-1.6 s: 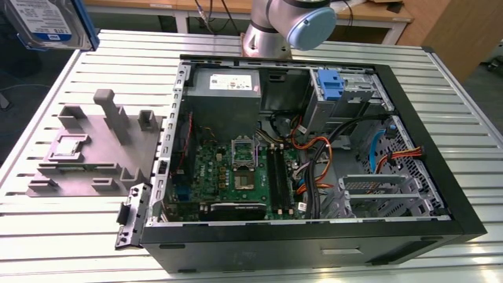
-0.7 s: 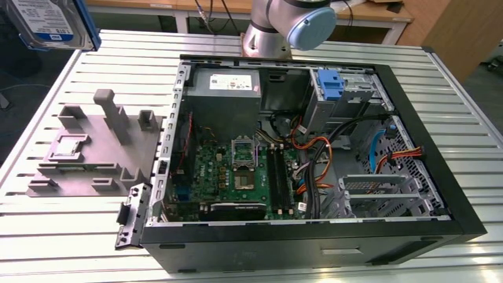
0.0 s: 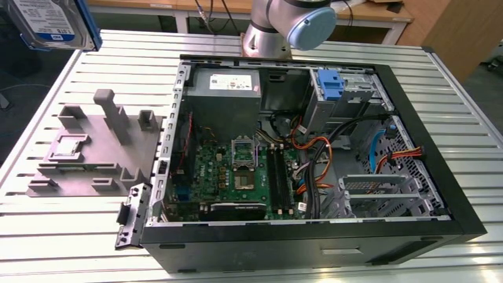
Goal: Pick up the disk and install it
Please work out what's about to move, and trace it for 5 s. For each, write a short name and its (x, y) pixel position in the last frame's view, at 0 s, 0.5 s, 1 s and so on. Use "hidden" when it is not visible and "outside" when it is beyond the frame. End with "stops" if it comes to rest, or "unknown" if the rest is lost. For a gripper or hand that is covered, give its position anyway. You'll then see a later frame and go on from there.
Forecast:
hard disk in blue caddy: (53, 20) (54, 20) (55, 20) (56, 20) (57, 20) (59, 20) (60, 20) (62, 20) (64, 20) stops

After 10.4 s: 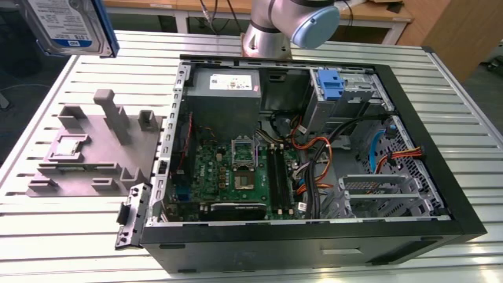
hard disk in blue caddy: (71, 24) (74, 24) (77, 24) (81, 24) (85, 24) (87, 24) (90, 24) (92, 24) (94, 24) stops

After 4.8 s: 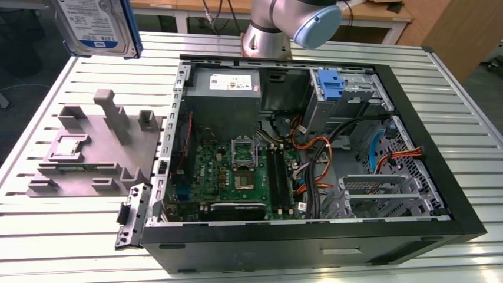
hard disk in blue caddy: (96, 24) (97, 24) (99, 24) (100, 24) (103, 24) (105, 24) (107, 25) stops

